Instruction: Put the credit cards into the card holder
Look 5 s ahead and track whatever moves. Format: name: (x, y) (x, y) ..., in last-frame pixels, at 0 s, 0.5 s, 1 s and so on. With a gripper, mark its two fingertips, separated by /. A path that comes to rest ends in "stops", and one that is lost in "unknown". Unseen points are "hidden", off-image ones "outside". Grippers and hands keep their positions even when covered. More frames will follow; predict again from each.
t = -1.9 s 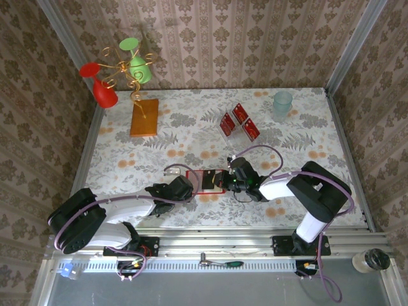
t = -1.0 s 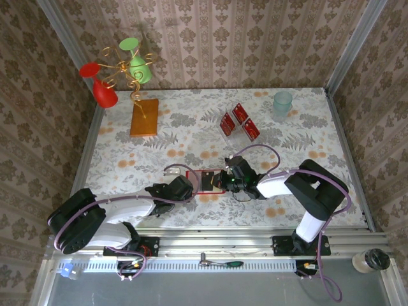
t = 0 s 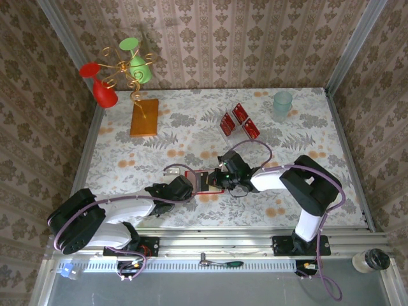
black credit card: (207, 182) (206, 182) (205, 182) (196, 182) (194, 182) (193, 182) (193, 182) (193, 182) (193, 182) (193, 182) hidden
robot's left gripper: (163, 186)/(185, 187) (162, 186)/(185, 187) (162, 187)/(185, 187) (162, 186)/(184, 186) (158, 186)/(180, 186) (158, 187)/(180, 187) (158, 187)/(180, 187) (154, 186)/(177, 184) (150, 186)/(173, 183) (165, 176)/(188, 176) (174, 178)/(197, 179)
robot's right gripper: (207, 182)/(208, 182) (213, 179)/(215, 180) (208, 180)/(208, 180) (198, 181)/(199, 181) (200, 179)/(201, 179) (201, 178)/(202, 178) (200, 179)/(200, 179) (199, 179)/(199, 179) (197, 175)/(201, 175) (211, 161)/(215, 161) (212, 171)/(214, 170)

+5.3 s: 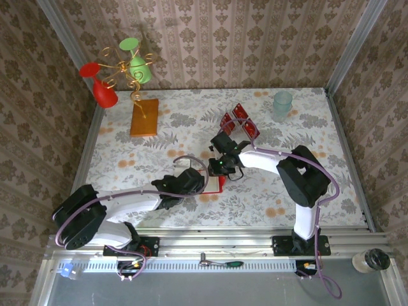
robot's left gripper: (176, 177)/(198, 178) (178, 179)/(200, 180) (179, 180)/(201, 182) (178, 183)/(198, 185) (177, 182)/(199, 184) (179, 181)/(201, 183) (180, 182)/(200, 185) (180, 183)/(200, 185) (180, 183)/(200, 185) (178, 180)/(199, 182) (162, 176)/(184, 174)
robot's right gripper: (211, 173)/(213, 173) (209, 174)/(211, 174) (208, 174)/(209, 174) (207, 174)/(209, 174) (207, 174)/(208, 174) (206, 175)/(207, 175) (205, 175)/(207, 175) (205, 168)/(212, 168) (206, 170)/(213, 171) (201, 172)/(208, 173) (193, 171)/(200, 172)

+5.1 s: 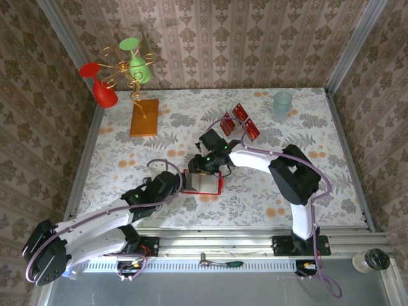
robot's left gripper: (157, 177)/(180, 174) (154, 180)/(176, 177) (155, 181)/(177, 179) (160, 183)/(182, 181) (161, 184)/(183, 183) (161, 186)/(183, 185) stops
robot's right gripper: (190, 172)/(197, 172) (188, 174)/(195, 176) (184, 172)/(191, 174) (186, 175)/(191, 176) (186, 174)/(191, 176) (199, 149)/(206, 151) (221, 115)/(230, 114) (224, 113)/(232, 110) (229, 117)/(235, 116) (232, 115)/(232, 115) (229, 111)/(230, 110)

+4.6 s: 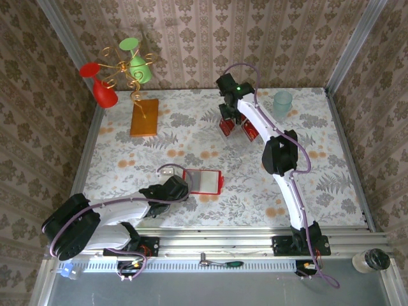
black credit card: hidden hidden (214, 134) (209, 166) (210, 171) (214, 171) (210, 173) (204, 176) stops
robot's left gripper: (160, 188)/(182, 186) (160, 187)/(182, 186) (158, 186)/(180, 185) (153, 187)/(176, 185) (153, 186)/(176, 184) (161, 188)/(184, 188) (159, 185)/(182, 183) (159, 185)/(182, 184) (162, 184)/(185, 183) (168, 182)/(191, 182) (167, 186)/(189, 185)
robot's right gripper: (232, 115)/(232, 114) (227, 109)/(227, 109) (215, 129)/(216, 129) (210, 170)/(211, 170) (211, 167)/(212, 167) (219, 169)/(219, 169) (211, 170)/(211, 170) (207, 174)/(208, 174) (205, 177)/(205, 177) stops

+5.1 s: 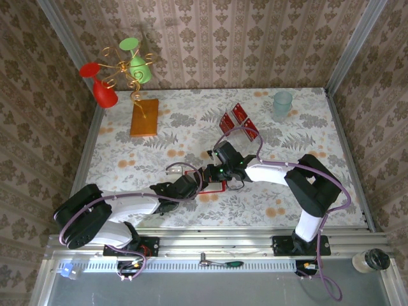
black credit card: (203, 178) (208, 167) (207, 170) stops
robot's right gripper: (204, 177)/(205, 177) (214, 164)/(214, 164) (211, 169)/(211, 169) (210, 170)/(210, 170) (210, 170)/(210, 171) (211, 171)/(211, 171) stops

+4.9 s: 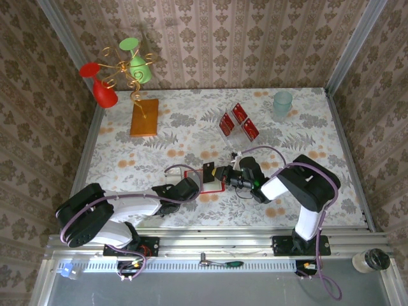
black credit card: (208, 172) (208, 173) (207, 173) (207, 174) (206, 176) (206, 177) stops
robot's right gripper: (213, 172)/(213, 172) (211, 173)/(212, 173) (211, 173)/(212, 174) (211, 175)/(212, 175) (211, 176)/(211, 176) (211, 178)/(211, 178) (211, 180)/(211, 180) (210, 180)/(210, 180) (207, 178)/(209, 180) (213, 172)/(216, 173) (212, 177)/(212, 177)

